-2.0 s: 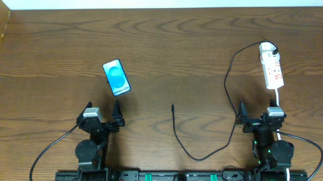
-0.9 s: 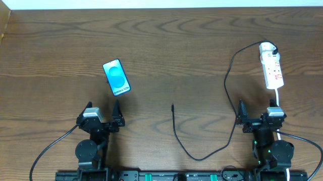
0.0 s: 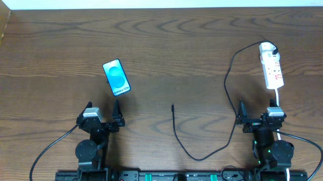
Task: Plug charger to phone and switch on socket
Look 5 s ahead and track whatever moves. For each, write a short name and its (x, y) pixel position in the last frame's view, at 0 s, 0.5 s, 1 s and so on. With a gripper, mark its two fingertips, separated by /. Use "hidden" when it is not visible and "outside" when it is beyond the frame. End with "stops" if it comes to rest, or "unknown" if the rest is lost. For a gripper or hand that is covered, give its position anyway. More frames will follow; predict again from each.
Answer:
robot's left gripper: (92, 103)/(117, 101) (92, 103)/(117, 101) (92, 103)/(117, 101) (92, 103)/(117, 101) (93, 105)/(117, 103) (91, 99)/(116, 97) (90, 94)/(115, 90) (89, 89)/(115, 85) (92, 87)/(116, 82) (94, 90)/(118, 86) (94, 91)/(118, 86)

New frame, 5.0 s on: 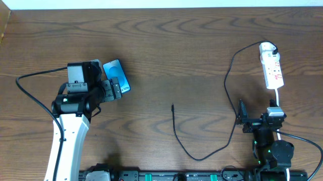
robot's left gripper: (94, 91)/(118, 86) (87, 83)/(113, 77) (90, 85)/(115, 78) (94, 77)/(117, 69) (94, 74)/(117, 65) (94, 73)/(116, 63) (97, 70)/(118, 60) (101, 76)/(122, 67) (102, 79)/(122, 69) (100, 81)/(121, 72) (98, 78)/(118, 69)

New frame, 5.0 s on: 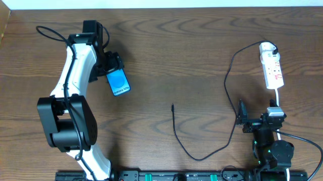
robot's left gripper: (98, 78)/(118, 69) (97, 75)/(118, 65) (100, 75)/(120, 67) (106, 77)/(126, 70) (106, 77)/(126, 70) (104, 79)/(124, 71) (105, 82)/(125, 74) (106, 85)/(125, 77) (106, 84)/(125, 77) (108, 83)/(127, 75) (109, 83)/(128, 75)

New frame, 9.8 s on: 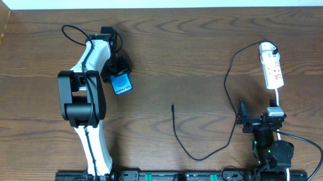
blue Galaxy smartphone: (118, 76) (118, 77) (118, 77) (119, 76) (129, 72) (140, 69) (150, 64) (155, 61) stops
robot's left gripper: (112, 81)/(126, 75) (112, 81)/(126, 75) (111, 82)/(126, 76) (110, 80)/(125, 74) (116, 80)/(130, 73) (133, 75)/(145, 65) (147, 70)/(155, 57) (153, 68)/(158, 51) (155, 68)/(158, 50) stops

